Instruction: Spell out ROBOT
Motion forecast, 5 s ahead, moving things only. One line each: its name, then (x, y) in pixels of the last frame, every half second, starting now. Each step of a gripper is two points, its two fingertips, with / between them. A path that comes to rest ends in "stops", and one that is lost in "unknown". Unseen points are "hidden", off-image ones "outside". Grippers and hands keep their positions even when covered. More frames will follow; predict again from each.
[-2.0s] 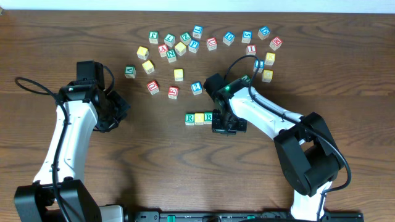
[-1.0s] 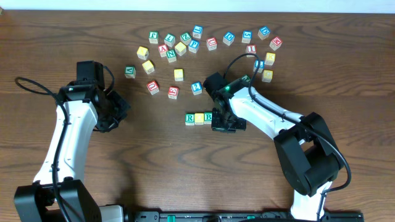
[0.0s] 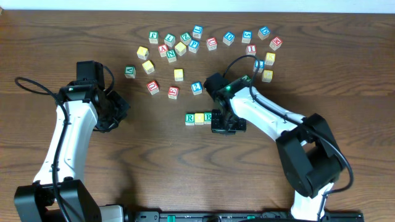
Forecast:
robot's left gripper: (121, 117)/(122, 116) (138, 120)/(139, 119) (161, 123)/(162, 123) (171, 120)/(172, 120) (176, 120)/(177, 119) (179, 119)/(180, 119) (179, 119)/(180, 119) (184, 122)/(185, 121) stops
robot's right gripper: (226, 132)/(226, 132) (247, 110)/(247, 110) (241, 117)/(241, 117) (235, 121)/(235, 121) (233, 120)/(233, 120) stops

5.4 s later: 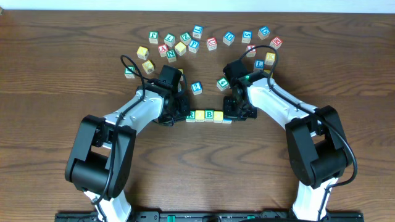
robot's left gripper: (184, 117)/(185, 116) (184, 118)/(185, 118) (183, 116)/(184, 116) (183, 117)/(184, 117) (177, 117)/(178, 117) (143, 108)/(146, 107) (101, 106)/(129, 89) stops
robot's right gripper: (233, 117)/(233, 117) (233, 117)/(233, 117) (233, 117)/(233, 117) (233, 117)/(233, 117) (235, 117)/(236, 117) (240, 117)/(242, 117) (271, 104)/(304, 112) (295, 135)/(332, 149) (286, 148)/(319, 164) (281, 134)/(314, 148) (291, 127)/(320, 136)

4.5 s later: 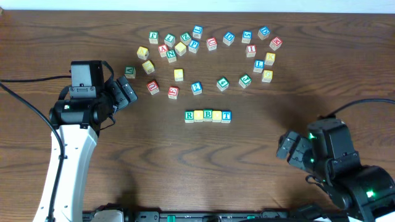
robot's left gripper: (101, 106)/(128, 89) (101, 106)/(128, 89) (101, 106)/(128, 89) (101, 106)/(128, 89) (101, 106)/(128, 89) (101, 106)/(128, 89) (101, 106)/(128, 89) (101, 106)/(128, 89) (101, 106)/(128, 89) (101, 117)/(129, 100) (109, 105)/(140, 104)
robot's right gripper: (282, 136)/(314, 151) (291, 127)/(320, 136) (288, 125)/(318, 127) (285, 125)/(316, 125) (282, 126)/(314, 124) stops

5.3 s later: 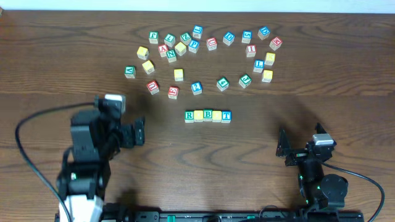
robot's left gripper: (111, 115)/(143, 118) (110, 126)/(142, 131) (107, 123)/(140, 125) (101, 128)/(133, 125) stops

